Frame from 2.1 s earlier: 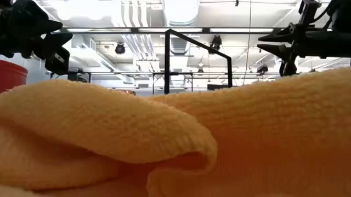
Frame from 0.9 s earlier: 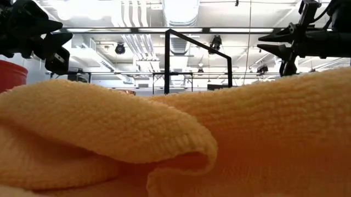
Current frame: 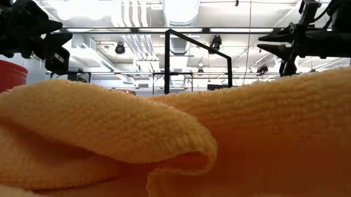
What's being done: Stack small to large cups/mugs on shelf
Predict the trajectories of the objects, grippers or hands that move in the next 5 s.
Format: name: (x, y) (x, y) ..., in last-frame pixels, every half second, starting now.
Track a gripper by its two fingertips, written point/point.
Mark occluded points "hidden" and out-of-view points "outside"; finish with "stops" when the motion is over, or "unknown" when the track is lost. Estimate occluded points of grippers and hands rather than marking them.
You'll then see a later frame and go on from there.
red mug: (4, 88) (4, 88) (4, 88) (4, 88) (4, 88) (4, 88) (4, 88) (4, 88) (6, 88) (8, 88) (23, 73)
robot's left gripper: (68, 34)/(60, 25) (61, 32)/(50, 26) (77, 11)/(70, 4) outside outside outside outside (7, 43)/(1, 31) (11, 67)/(3, 58) (12, 72)/(5, 64) (10, 76)/(9, 76)
robot's right gripper: (258, 40)/(257, 44) (264, 6)/(262, 11) outside outside (209, 9)/(209, 13) outside/(211, 3) (212, 0)/(211, 5) (213, 9)/(213, 13) stops

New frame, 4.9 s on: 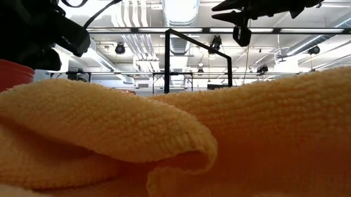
red mug: (9, 88) (80, 16) hidden (221, 32) (230, 55) (233, 63) (236, 72) (237, 77) stops
robot's left gripper: (9, 84)/(6, 82) outside outside (210, 5)/(210, 5) (219, 45)/(219, 45) (224, 52)/(224, 52) (228, 51)/(230, 49) (227, 54)/(230, 52) (230, 48)/(233, 46) outside (164, 27)/(167, 25)
robot's right gripper: (213, 10)/(213, 15) (213, 11)/(213, 15) outside/(227, 4) outside outside outside outside outside outside (263, 4)/(262, 9) (264, 6)/(263, 11)

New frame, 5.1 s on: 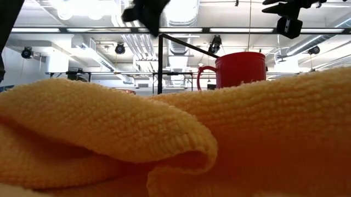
faceted copper cup: (122, 106) (122, 106) (122, 106) (122, 106) (122, 106) (122, 106) (123, 80) (172, 15) (235, 9) (288, 11) (297, 38)
robot's left gripper: (153, 40)/(156, 39) (137, 76)/(139, 76) (134, 85)/(137, 85) (138, 87)/(140, 86) (132, 93)/(135, 93) (134, 98)/(135, 97) (133, 68)/(133, 68) outside outside outside outside
robot's right gripper: (263, 5)/(263, 10) (263, 6)/(263, 11) (263, 6)/(263, 11) (263, 6)/(263, 11) (263, 6)/(263, 11) (263, 6)/(263, 11) (263, 6)/(263, 11) (260, 19)/(260, 23) (257, 25)/(258, 28) (255, 26)/(256, 30) (252, 33)/(253, 36)

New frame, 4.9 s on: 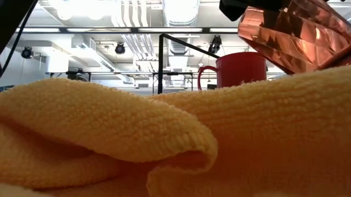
faceted copper cup: (299, 36) (292, 46) (303, 42) (309, 39) (320, 46) (319, 49) stops
robot's right gripper: (253, 31)/(254, 35) (252, 33)/(253, 37) (252, 33)/(253, 37) (252, 33)/(253, 37) (252, 33)/(253, 37) (255, 26)/(256, 31) (252, 35)/(252, 38) (251, 63)/(252, 64) (245, 77)/(246, 77) (245, 81)/(246, 81) (245, 80)/(245, 81)

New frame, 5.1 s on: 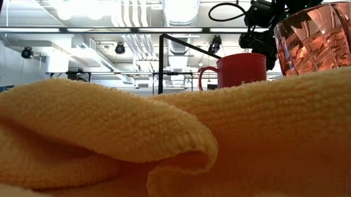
robot's right gripper: (244, 80)/(245, 81) (244, 80)/(245, 81) (239, 85)/(240, 86) (239, 90)/(239, 90) (276, 33)/(276, 33) (316, 3)/(316, 3) outside outside outside outside outside

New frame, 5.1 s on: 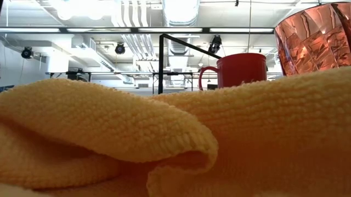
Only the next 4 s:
robot's left gripper: outside outside outside outside outside outside outside (84, 0)/outside (77, 10)/(74, 4)
robot's right gripper: outside outside outside outside outside outside (275, 1)/(273, 4) (281, 16)/(279, 19) (290, 17)/(288, 20)

